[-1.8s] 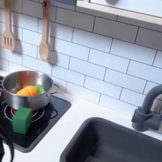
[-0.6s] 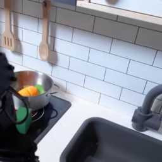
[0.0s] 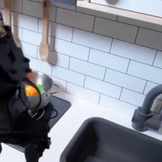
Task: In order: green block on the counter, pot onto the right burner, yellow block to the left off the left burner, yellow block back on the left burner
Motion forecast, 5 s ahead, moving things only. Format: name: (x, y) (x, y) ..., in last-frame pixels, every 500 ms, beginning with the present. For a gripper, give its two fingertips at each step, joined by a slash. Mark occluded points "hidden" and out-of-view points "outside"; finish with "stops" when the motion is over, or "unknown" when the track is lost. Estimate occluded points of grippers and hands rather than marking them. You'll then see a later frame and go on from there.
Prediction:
gripper: (1, 157)/(35, 161) (19, 143)/(50, 146) (26, 132)/(54, 133) (25, 120)/(50, 121) (23, 115)/(47, 116) (16, 111)/(40, 112) (11, 111)/(34, 112) (8, 110)/(32, 112) (9, 114)/(32, 116) (8, 117)/(31, 118) (9, 118)/(27, 119)

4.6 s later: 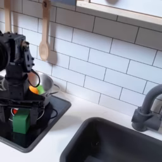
green block: (22, 120) (20, 121) (21, 121) (24, 122) (36, 125) (49, 128) (51, 131) stops
gripper: (8, 117)/(31, 119) (10, 118)/(24, 119) (12, 119)/(23, 120) (20, 118)/(31, 118) (32, 120)/(43, 121) (44, 124)/(55, 125) (47, 129)/(57, 131) (44, 129)/(56, 133) (38, 129)/(59, 135) (43, 126)/(64, 131) (46, 117)/(67, 121)

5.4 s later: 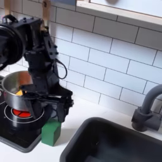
steel pot: (28, 91) (28, 91) (28, 91) (28, 91) (28, 91) (28, 91) (28, 91) (28, 91) (28, 91) (25, 91) (22, 92)
toy carrot: (30, 92) (30, 92) (30, 92) (30, 92) (30, 92) (30, 92) (30, 92) (30, 92) (30, 92) (26, 93) (21, 93)
gripper: (39, 111)/(60, 115) (27, 102)/(49, 104) (25, 94)/(48, 93) (21, 94)/(44, 92) (15, 89)/(37, 86) (19, 82)/(40, 79) (20, 81)/(41, 78) (14, 81)/(34, 79) (12, 83)/(32, 81) (10, 89)/(29, 88) (10, 99)/(29, 99)

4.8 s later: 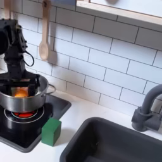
steel pot: (23, 92) (21, 92) (23, 96) (24, 96) (24, 97) (25, 99) (25, 100) stops
toy carrot: (23, 93) (19, 94) (21, 96) (24, 96) (23, 97) (24, 98) (25, 99) stops
gripper: (10, 95)/(29, 95) (9, 102)/(29, 102) (13, 102)/(33, 101) (16, 98)/(36, 98) (15, 99)/(36, 99) (14, 101)/(35, 100) (13, 100)/(35, 100) (13, 92)/(34, 89) (10, 81)/(32, 79) outside/(16, 76) outside

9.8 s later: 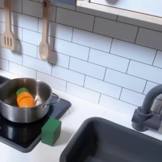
steel pot: (25, 100) (25, 100) (25, 100) (25, 100) (25, 100) (27, 100) (29, 100) stops
toy carrot: (26, 99) (26, 99) (26, 99) (26, 99) (26, 99) (26, 99) (31, 99) (31, 99) stops

